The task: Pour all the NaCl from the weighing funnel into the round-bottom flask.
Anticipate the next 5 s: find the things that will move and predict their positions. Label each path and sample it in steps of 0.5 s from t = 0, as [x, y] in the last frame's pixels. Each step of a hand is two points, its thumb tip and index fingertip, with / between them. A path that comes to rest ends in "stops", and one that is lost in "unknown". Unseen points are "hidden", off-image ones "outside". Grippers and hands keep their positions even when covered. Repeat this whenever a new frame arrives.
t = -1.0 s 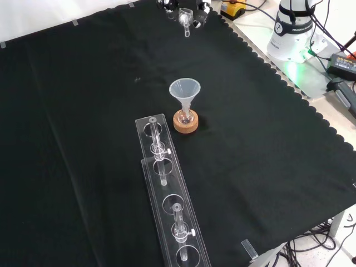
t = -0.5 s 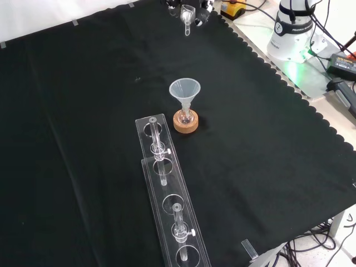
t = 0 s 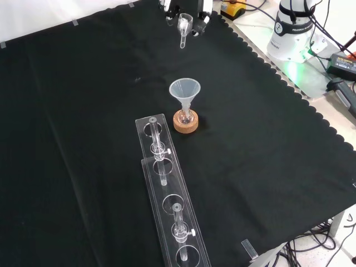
glass weighing funnel: [184, 28] [179, 39] [184, 43] [183, 52] [180, 52] [182, 51] [184, 51] [186, 51] [189, 52] stops
robot hand: [173, 21]/[194, 33] [168, 33]/[189, 44] [174, 37]/[193, 48] [173, 45]/[192, 56] [171, 46]/[190, 57] [173, 45]/[192, 56] [175, 44]/[193, 56] [177, 44]/[195, 57] [180, 45]/[198, 58] stops

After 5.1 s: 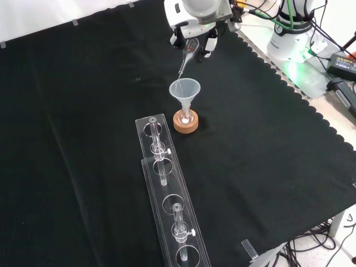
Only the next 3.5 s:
glass weighing funnel: [190, 53] [190, 52] [194, 51] [195, 53] [195, 50] [190, 36] [179, 13] [162, 2]
robot hand: [181, 46]/[199, 59] [182, 45]/[199, 58] [186, 45]/[202, 57] [187, 46]/[204, 59] [187, 43]/[204, 56] [181, 28]/[199, 43] [171, 7]/[189, 19] [158, 0]/[174, 4]

